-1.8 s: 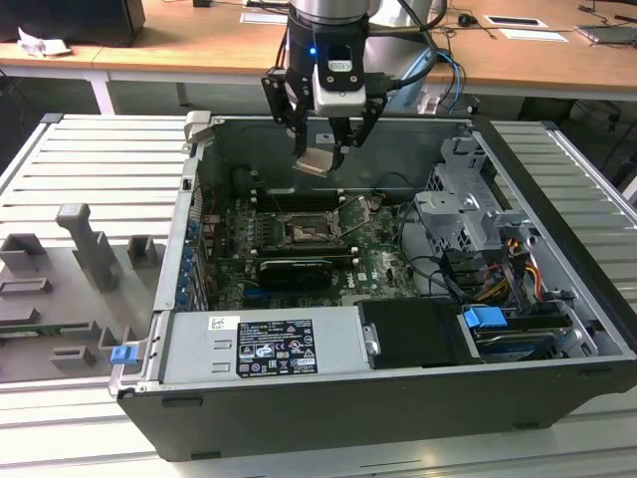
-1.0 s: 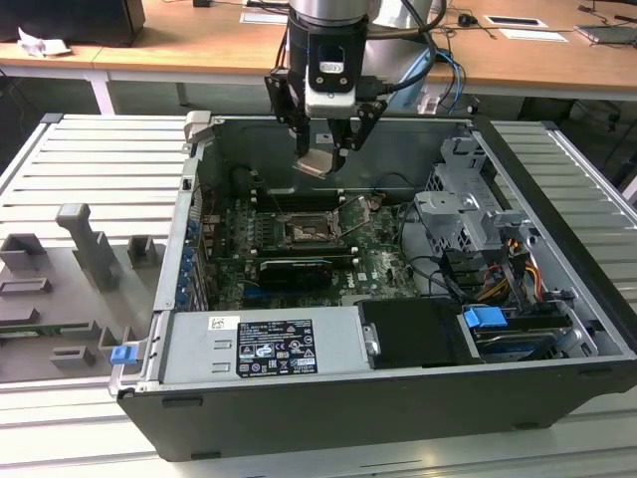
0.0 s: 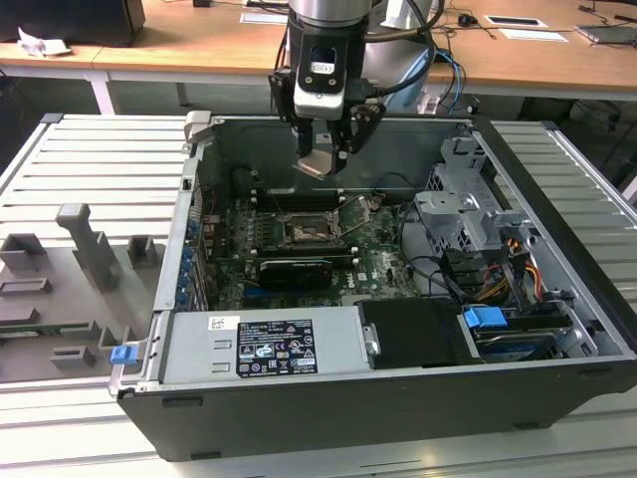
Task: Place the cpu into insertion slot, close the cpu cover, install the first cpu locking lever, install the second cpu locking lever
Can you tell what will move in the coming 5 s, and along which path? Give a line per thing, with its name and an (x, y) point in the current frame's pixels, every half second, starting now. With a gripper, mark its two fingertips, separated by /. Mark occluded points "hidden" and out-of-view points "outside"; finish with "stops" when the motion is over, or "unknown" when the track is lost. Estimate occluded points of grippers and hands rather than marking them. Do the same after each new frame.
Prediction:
gripper: (335, 174)/(307, 160) (335, 176)/(308, 161) (335, 177)/(310, 161) (335, 178)/(311, 161) (335, 179)/(313, 162) (335, 181)/(314, 162) (334, 182)/(316, 163) (334, 183)/(317, 163) stops

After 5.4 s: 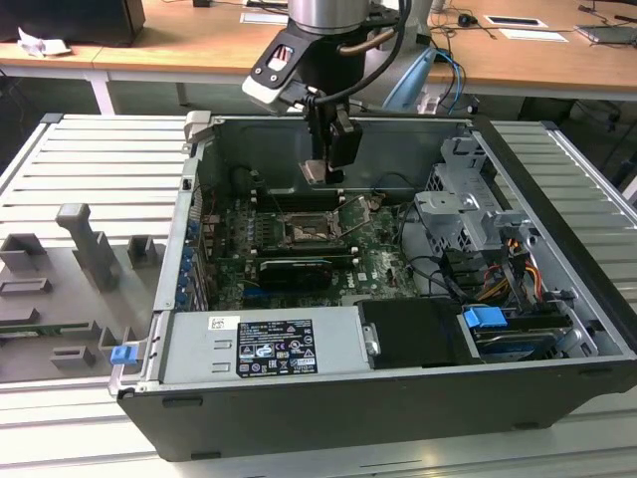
square silver CPU: (321, 171) (322, 172) (322, 173) (322, 173) (323, 173) (323, 178) (322, 182) (321, 185) (321, 187) (321, 192) (320, 198)
gripper: (332, 187)/(321, 166) (332, 188)/(322, 166) (331, 188)/(323, 166) (331, 189)/(324, 167) (330, 190)/(324, 168) (328, 194)/(323, 172) (327, 198)/(322, 177) (327, 201)/(322, 180) (327, 203)/(322, 182) (327, 206)/(322, 185) (326, 215)/(321, 193)

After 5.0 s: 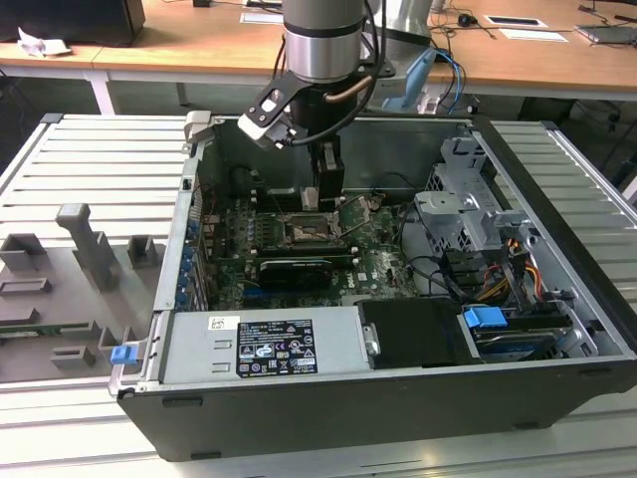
square silver CPU: (320, 198) (319, 203) (318, 207) (317, 212) (316, 215) (314, 217) (312, 219) (310, 221) stops
gripper: (326, 215)/(321, 193) (325, 221)/(321, 199) (323, 226)/(319, 205) (322, 229)/(318, 208) (320, 231)/(316, 210) (316, 231)/(312, 211) (314, 234)/(311, 214) (313, 239)/(310, 218) stops

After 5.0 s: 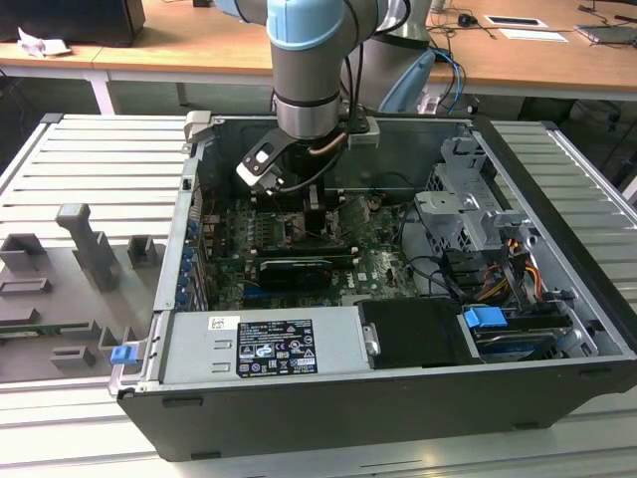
gripper: (313, 241)/(310, 221) (313, 243)/(310, 223) (313, 243)/(310, 223) (313, 245)/(310, 221) (313, 244)/(310, 220) (313, 243)/(310, 219) (313, 242)/(310, 219) (313, 241)/(310, 217) (314, 239)/(310, 216) (314, 238)/(310, 215) (312, 228)/(311, 217)

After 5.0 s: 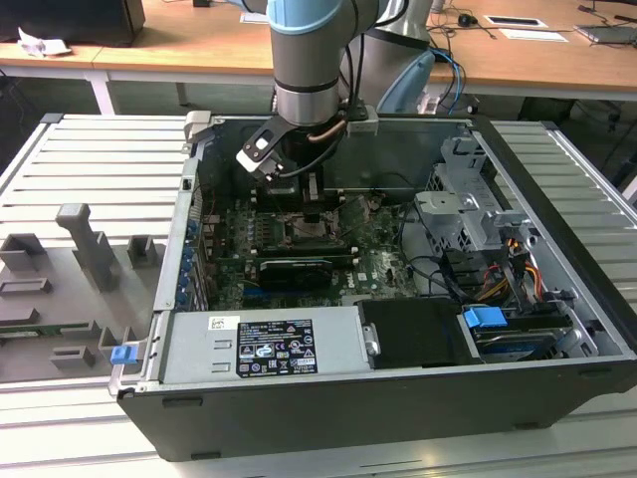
gripper: (312, 228)/(311, 217) (311, 222)/(311, 222) (312, 226)/(312, 226) (312, 225)/(312, 225) (312, 222)/(312, 222) (315, 222)/(315, 222) (318, 219)/(318, 219) (319, 216)/(319, 216) stops

